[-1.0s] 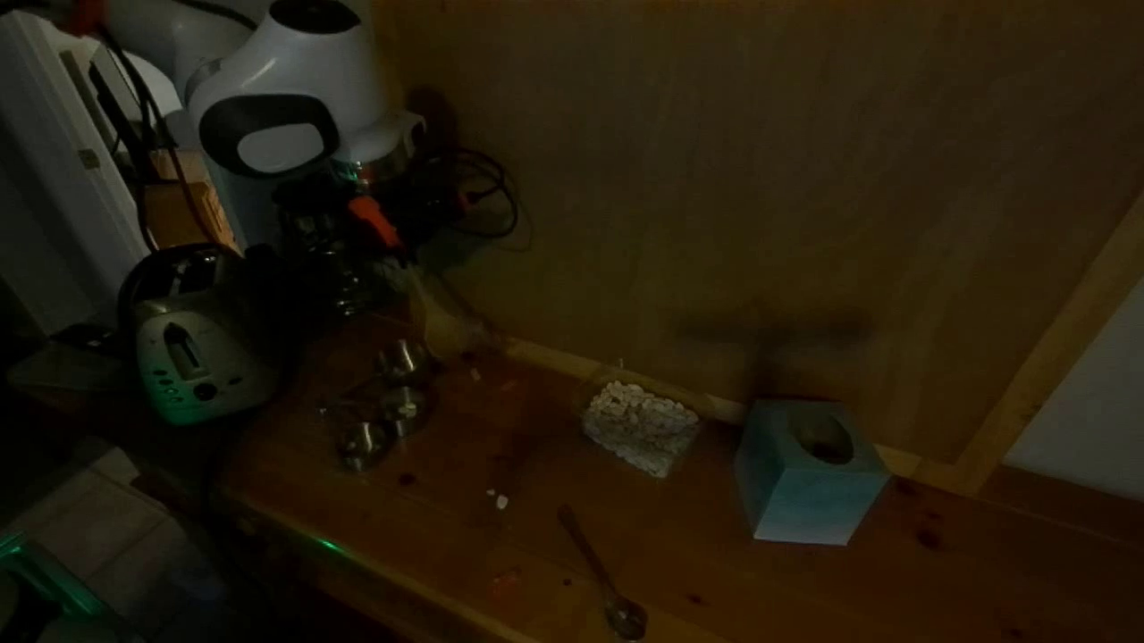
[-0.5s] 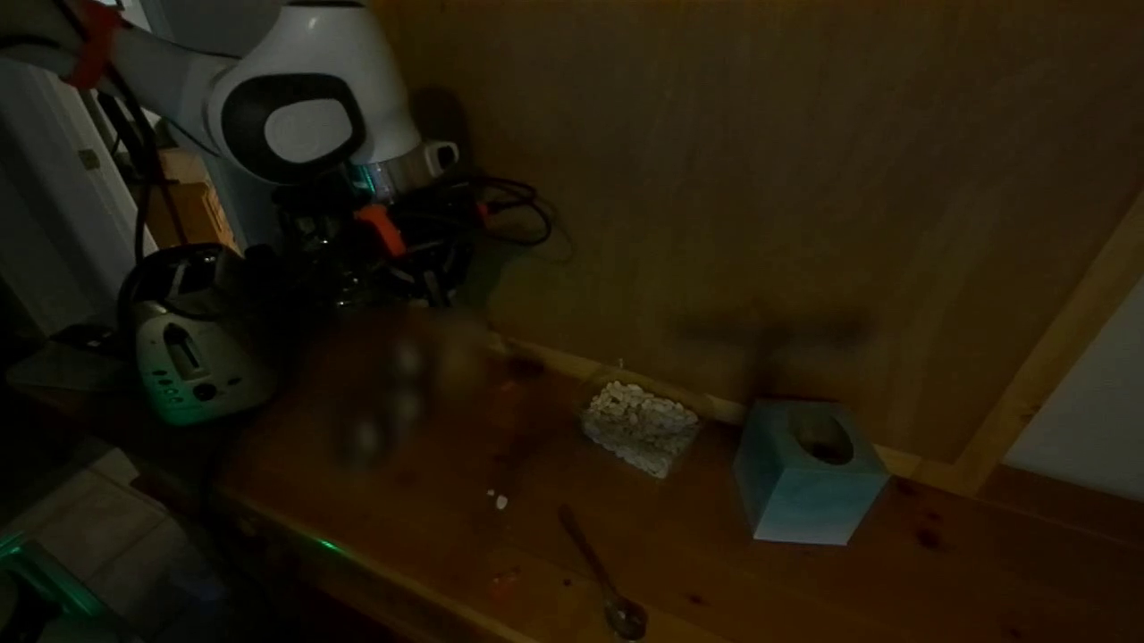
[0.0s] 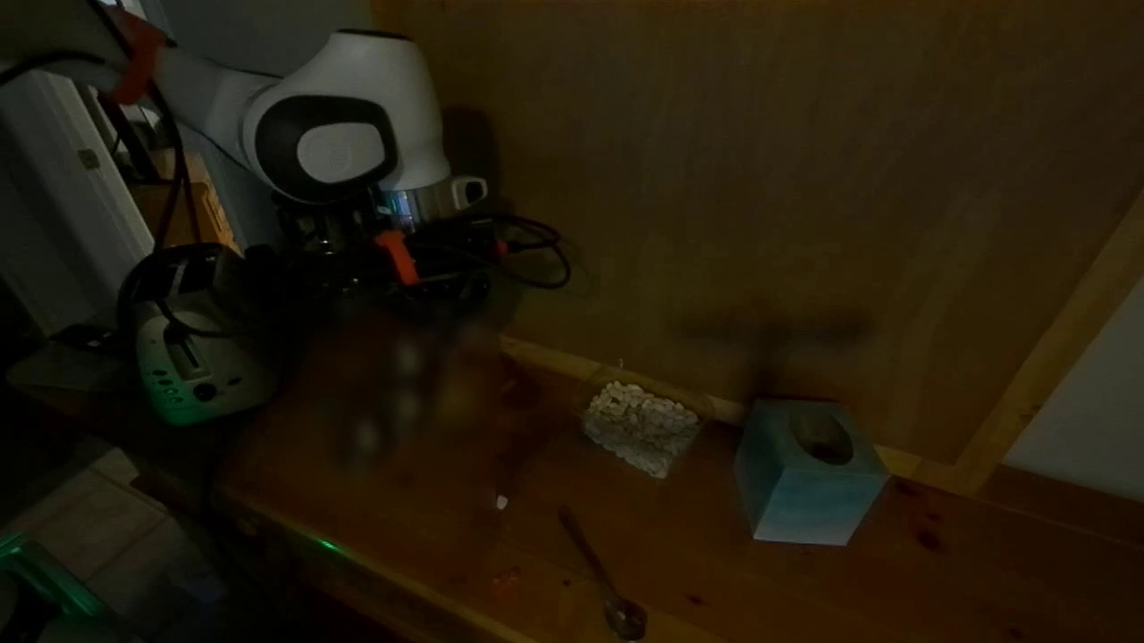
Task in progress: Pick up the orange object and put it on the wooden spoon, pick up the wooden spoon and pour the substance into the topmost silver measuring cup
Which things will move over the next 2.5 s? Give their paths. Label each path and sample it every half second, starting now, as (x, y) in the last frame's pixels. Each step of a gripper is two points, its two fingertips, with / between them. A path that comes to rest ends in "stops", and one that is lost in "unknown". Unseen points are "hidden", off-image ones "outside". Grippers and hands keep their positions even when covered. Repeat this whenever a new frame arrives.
wooden spoon: (461, 382) (459, 416) (456, 450) (453, 479) (446, 488) (440, 493)
gripper: (459, 346)/(449, 348) (486, 370)/(477, 371) (494, 402)/(485, 401) (499, 410)/(490, 408) (500, 422)/(492, 420) (504, 429)/(479, 420)

